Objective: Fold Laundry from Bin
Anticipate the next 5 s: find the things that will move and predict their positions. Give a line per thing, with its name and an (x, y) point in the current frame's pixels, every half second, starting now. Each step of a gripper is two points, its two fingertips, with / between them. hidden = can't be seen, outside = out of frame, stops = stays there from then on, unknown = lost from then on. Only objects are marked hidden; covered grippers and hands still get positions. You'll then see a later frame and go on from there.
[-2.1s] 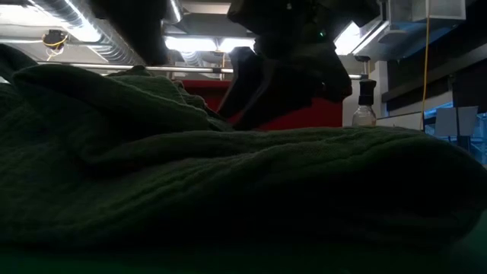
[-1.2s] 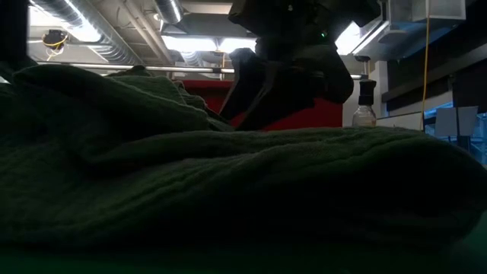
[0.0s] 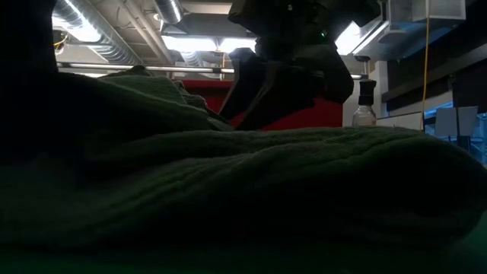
green button-up shirt: (205, 165) (209, 165) (212, 165) (212, 164) (212, 164) (211, 163) (198, 158) (179, 151) (160, 145) (161, 147) (164, 150)
left gripper: (19, 156)/(65, 156) (46, 153)/(84, 159) (63, 147)/(91, 151) (61, 145)/(84, 148) (62, 145)/(85, 148) (66, 139)/(88, 142) (56, 116)/(77, 120) (36, 85)/(56, 88) (15, 53)/(34, 57) (11, 53)/(30, 57) outside
right gripper: (218, 119)/(235, 132) (218, 119)/(235, 132) (214, 113)/(231, 126) (213, 110)/(232, 124) (215, 123)/(229, 133) (222, 129)/(230, 134) (209, 113)/(215, 116) (180, 83)/(186, 87) (151, 53)/(157, 58) (160, 39)/(165, 48) (176, 33)/(182, 44)

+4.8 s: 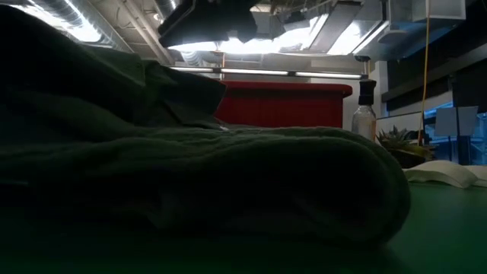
left gripper: outside outside (126, 24)/(150, 12) (126, 0)/(154, 7) (138, 0)/(162, 9) (161, 60)/(174, 57) (159, 113)/(174, 106) (119, 134)/(135, 129) (67, 99)/(85, 98) (24, 78)/(41, 78) (0, 61)/(17, 61)
right gripper: (158, 32)/(162, 46) (203, 33)/(212, 43) (274, 79)/(298, 76) (282, 117)/(306, 116) (287, 143)/(303, 145) (291, 154)/(306, 156) (291, 154)/(304, 156) stops

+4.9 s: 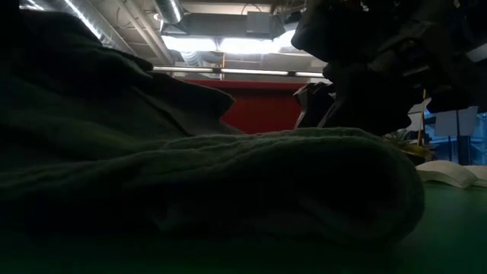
left gripper: (0, 61)/(17, 61) outside outside outside (37, 55)/(56, 55) (49, 61)/(70, 61) (61, 68)/(83, 68) (72, 65)/(89, 65) (108, 68)/(118, 68) (184, 67)/(192, 65) (222, 74)/(233, 72)

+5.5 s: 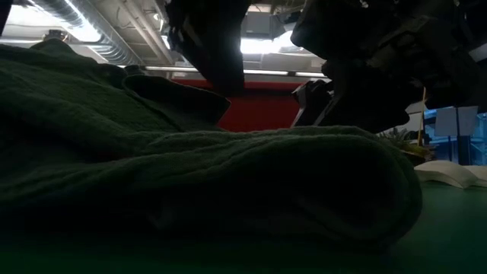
left gripper: (227, 95)/(240, 94) (213, 105)/(225, 107) (195, 78)/(206, 78) (139, 57)/(150, 57) (142, 60)/(153, 59) (199, 69)/(216, 66) (226, 83)/(246, 79) (215, 105)/(234, 107) (203, 114)/(215, 119) (184, 102)/(193, 105) (154, 76)/(163, 78)

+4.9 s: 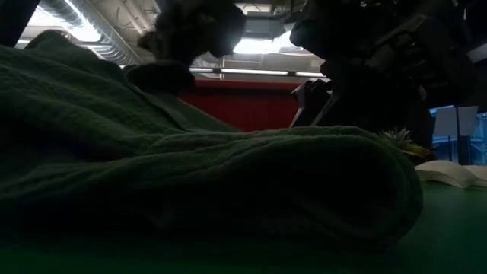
green button-up shirt: (167, 155) (166, 151) (164, 150) (158, 152) stops
left gripper: (163, 85)/(172, 87) (119, 40)/(129, 41) (94, 11)/(104, 12) (73, 39)/(84, 42) (89, 41)/(103, 40) (109, 38)/(125, 30) (90, 49)/(104, 43) (54, 78)/(72, 77) (57, 48)/(70, 46) outside outside
right gripper: (280, 149)/(291, 152) (280, 149)/(291, 152) (280, 149)/(291, 152) (279, 149)/(290, 152) (279, 149)/(291, 152) (280, 149)/(291, 152) (280, 149)/(291, 152) (280, 149)/(291, 152) (262, 127)/(268, 133) (251, 108)/(256, 114) (247, 100)/(253, 107)

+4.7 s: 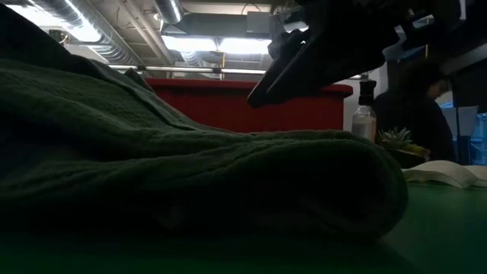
left gripper: outside outside outside (52, 10)/(62, 13) (62, 15)/(72, 18) (67, 18)/(78, 21) outside outside outside outside outside

